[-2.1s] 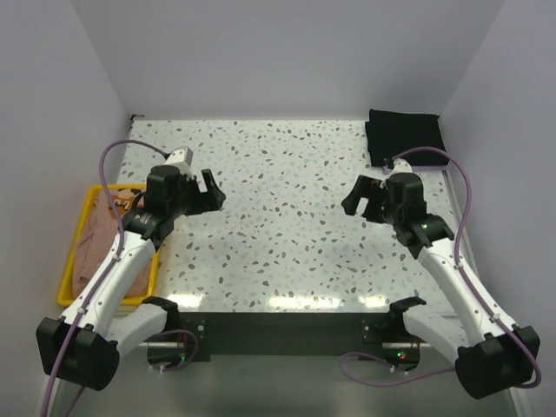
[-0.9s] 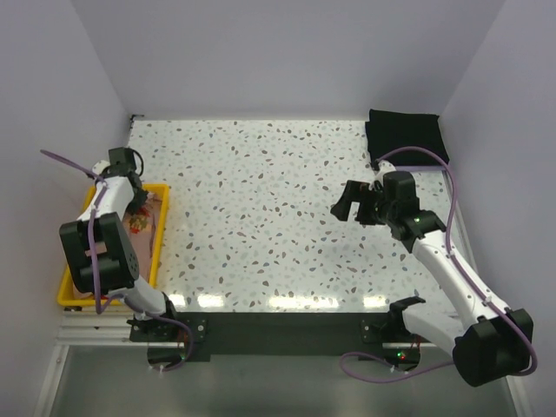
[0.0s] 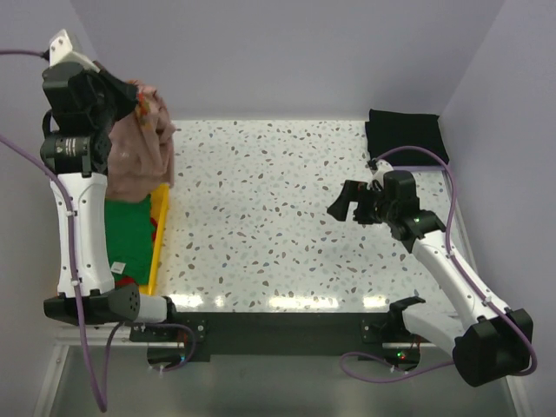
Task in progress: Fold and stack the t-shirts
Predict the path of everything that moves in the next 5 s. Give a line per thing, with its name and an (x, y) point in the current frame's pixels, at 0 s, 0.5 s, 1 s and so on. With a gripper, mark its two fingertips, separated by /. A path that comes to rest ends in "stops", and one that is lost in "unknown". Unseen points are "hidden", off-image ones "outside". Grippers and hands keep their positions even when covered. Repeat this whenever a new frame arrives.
pink printed t-shirt: (137, 144) (256, 162) (272, 180) (279, 197) (285, 213) (285, 213) (281, 200) (277, 187) (274, 174) (277, 178) (279, 181)
robot's left gripper: (134, 87)/(134, 87) (217, 117)/(221, 116) (220, 213)/(229, 210) (217, 249)/(229, 244) (232, 253)/(246, 250) (243, 255)/(249, 254) (234, 230)/(234, 230) (194, 186)/(194, 186) (170, 86)/(170, 86) (155, 76)/(155, 76) (193, 218)/(207, 209)
robot's right gripper: (329, 210)/(353, 211) (331, 207)/(356, 208) (329, 224)/(353, 229) (331, 232)/(353, 239) (331, 232)/(344, 236) (336, 230)/(339, 230) (351, 200)/(351, 200) (383, 167)/(384, 167) (373, 87)/(374, 87) (380, 120)/(383, 121) (361, 191)/(380, 203)

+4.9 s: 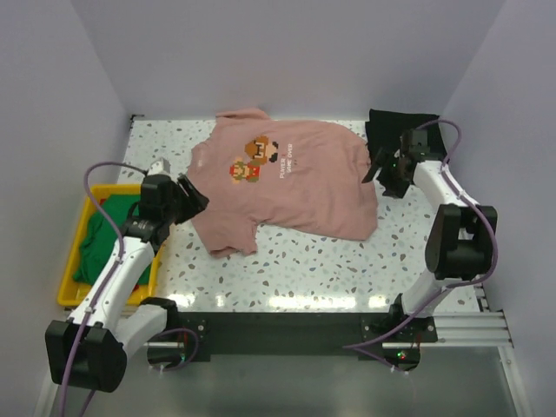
pink printed t-shirt: (280, 181) (277, 182) (277, 182) (277, 182) (277, 181) (280, 184) (279, 185) (279, 185) (279, 186) (276, 192) (275, 191)
robot's left gripper: (193, 206)/(207, 198) (198, 234)/(210, 225) (198, 253)/(209, 244) (208, 251)/(210, 250) (205, 236)/(205, 236) (197, 230)/(197, 230) (200, 230)/(200, 230) (201, 231)/(201, 231) (196, 237)/(196, 237) (185, 247)/(185, 247) (195, 229)/(195, 229)
robot's right gripper: (363, 181)/(382, 193) (356, 217)/(374, 227) (361, 222)/(379, 232) (362, 224)/(374, 231) (368, 222)/(369, 222) (375, 216)/(393, 224) (373, 235)/(386, 242) (372, 241)/(379, 245) (381, 235)/(381, 236) (384, 235)/(385, 236) (378, 227)/(379, 227)

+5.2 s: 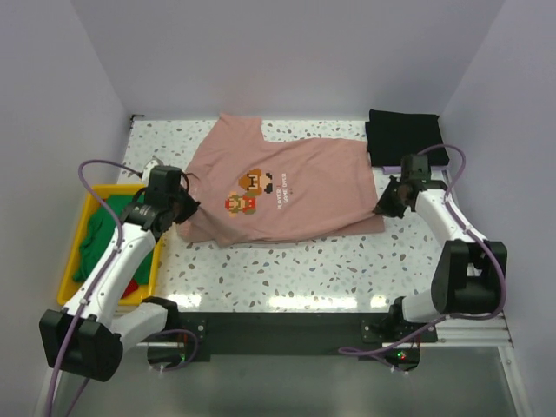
robot's left gripper: (196, 206)/(196, 206) (192, 182)/(192, 182) (196, 171)/(196, 171) (202, 166)/(202, 166) (201, 164)/(201, 164) (190, 163)/(203, 151) (198, 203)/(203, 199) (189, 219)/(194, 214) (181, 222)/(193, 209) (178, 231)/(189, 219) (181, 221)/(181, 221)
robot's right gripper: (375, 211)/(376, 211) (372, 197)/(373, 197) (373, 197)/(374, 198) (373, 195)/(374, 196) (372, 192)/(373, 193) (370, 179)/(381, 188) (357, 208)/(366, 214) (358, 208)/(368, 214) (370, 218)/(382, 227) (371, 218)/(379, 224) (375, 219)/(375, 220)

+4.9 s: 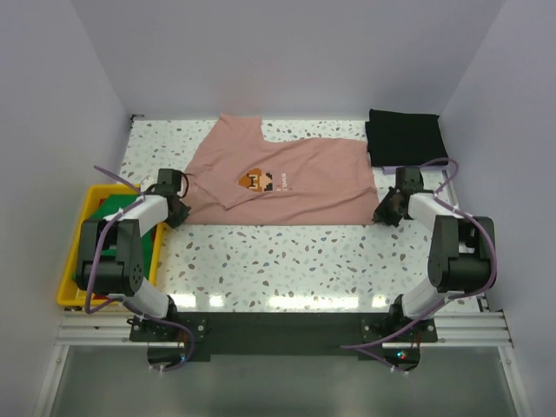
pink printed t-shirt: (275, 180) (278, 185) (279, 204) (278, 211) stops
robot's left gripper: (181, 221)/(181, 221) (175, 220)/(175, 220) (172, 242)/(172, 242) (170, 239)/(182, 227) (189, 219)/(199, 211) (194, 214)/(202, 208) (193, 212)/(201, 206) (194, 212)/(200, 207) (197, 204)/(200, 202) (196, 199)/(201, 195) (197, 197)/(202, 194)
robot's right gripper: (374, 220)/(375, 220) (384, 220)/(384, 220) (389, 239)/(389, 240) (378, 233)/(389, 242) (291, 215)/(303, 213) (229, 230)/(238, 224) (220, 238)/(229, 232) (223, 236)/(225, 234) (227, 227)/(227, 227) (244, 206)/(244, 206) (255, 193)/(255, 193)

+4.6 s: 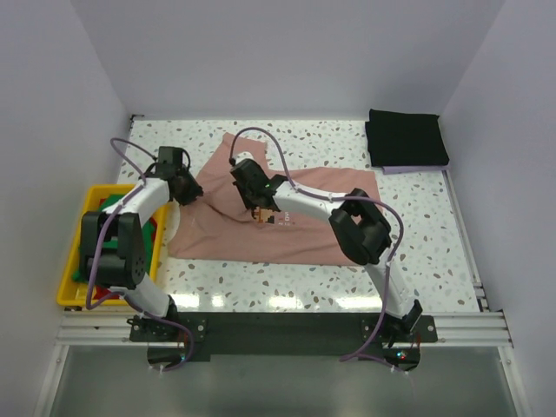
robot's left gripper: (196, 198)/(201, 194) (198, 197)/(203, 194) (201, 196)/(207, 193) (203, 156)/(214, 151) (211, 136)/(224, 133) (218, 135)/(229, 133) (224, 137)/(231, 136) (230, 135)/(232, 135) (229, 123)/(229, 123) (222, 121)/(231, 119) (226, 134)/(234, 132)
robot's right gripper: (250, 199)/(250, 199) (256, 193)/(256, 193) (264, 186)/(272, 183) (289, 174)/(300, 173) (305, 169)/(315, 170) (313, 164)/(323, 165) (330, 163)/(339, 165) (348, 160)/(356, 163) (362, 173)/(369, 176) (366, 175)/(373, 178) (370, 168)/(378, 172)

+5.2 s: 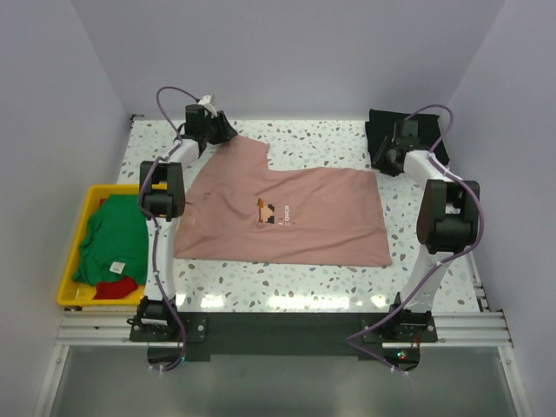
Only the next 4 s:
robot's left gripper: (229, 135)/(237, 133) (234, 134)/(234, 134) (236, 133)/(236, 133) (232, 122)/(232, 122) (223, 111)/(223, 111) (211, 118)/(211, 118) (200, 129)/(200, 129) (192, 149)/(192, 149) (188, 170)/(188, 170)
robot's right gripper: (373, 167)/(380, 170) (373, 168)/(380, 171) (368, 172)/(375, 175) (371, 170)/(371, 170) (375, 171)/(375, 171) (377, 172)/(377, 172) (381, 182)/(381, 182) (383, 195)/(383, 195) (382, 210)/(382, 210)

